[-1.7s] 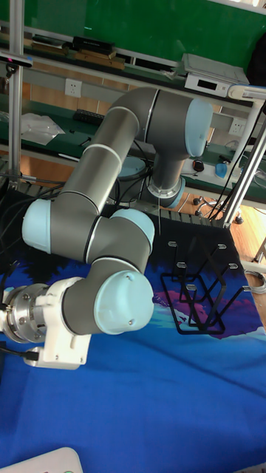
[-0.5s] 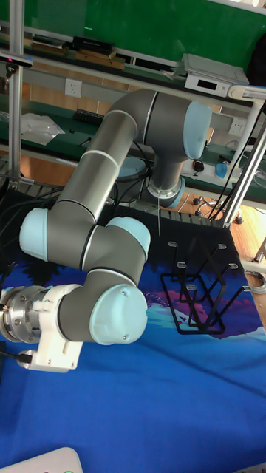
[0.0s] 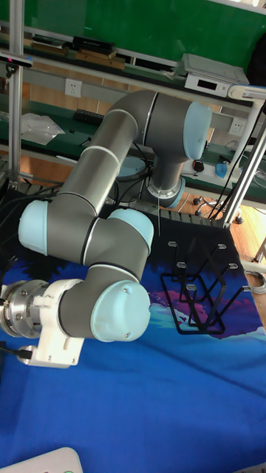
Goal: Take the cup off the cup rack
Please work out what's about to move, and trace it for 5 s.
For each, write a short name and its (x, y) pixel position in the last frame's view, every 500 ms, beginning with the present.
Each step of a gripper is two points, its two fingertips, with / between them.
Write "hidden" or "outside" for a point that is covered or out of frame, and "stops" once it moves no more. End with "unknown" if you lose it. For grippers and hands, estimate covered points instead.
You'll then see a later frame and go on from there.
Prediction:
clear cup with handle: (16, 327) (16, 327) (16, 327) (16, 327) (16, 327) (16, 327) (16, 327) (13, 327) (10, 327) (8, 324) hidden
robot gripper: outside outside outside outside outside outside (20, 313)/(18, 321) (15, 311)/(13, 319) (9, 310)/(7, 318) outside outside

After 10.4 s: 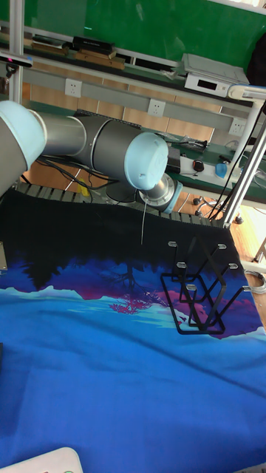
robot gripper: outside outside outside outside (42, 288)/(58, 286) (48, 290)/(64, 289) (60, 292)/(75, 291) (78, 285)/(93, 284) (83, 281)/(96, 281) (77, 280)/(91, 279) (78, 274)/(96, 274)

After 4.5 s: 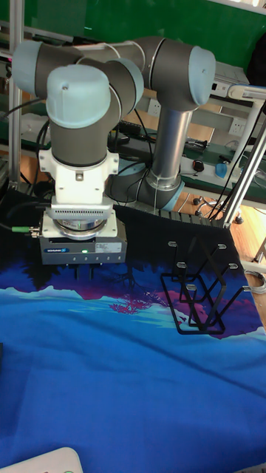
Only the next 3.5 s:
robot gripper: (77, 280)/(91, 279) (78, 274)/(96, 274) (78, 269)/(101, 268) (86, 263)/(109, 263) (97, 258)/(120, 259) (109, 253)/(130, 255) (113, 252)/(128, 253) (116, 251)/(126, 252)

